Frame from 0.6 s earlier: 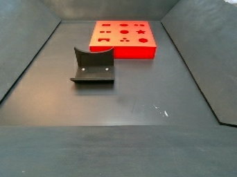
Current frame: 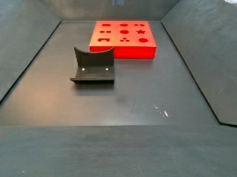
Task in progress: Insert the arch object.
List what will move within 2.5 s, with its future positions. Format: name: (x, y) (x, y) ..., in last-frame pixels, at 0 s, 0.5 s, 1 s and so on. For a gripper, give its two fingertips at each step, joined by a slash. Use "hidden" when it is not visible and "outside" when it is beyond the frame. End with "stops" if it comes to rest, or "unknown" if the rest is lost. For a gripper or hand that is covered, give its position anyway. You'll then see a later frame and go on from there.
blue-grey arch peg: (118, 0) (109, 11) (102, 21) (104, 26) (105, 32) (105, 38)
robot gripper: outside outside (95, 17)/(109, 18) (97, 22)/(111, 24) (98, 28)/(112, 29) (98, 34)/(111, 35)

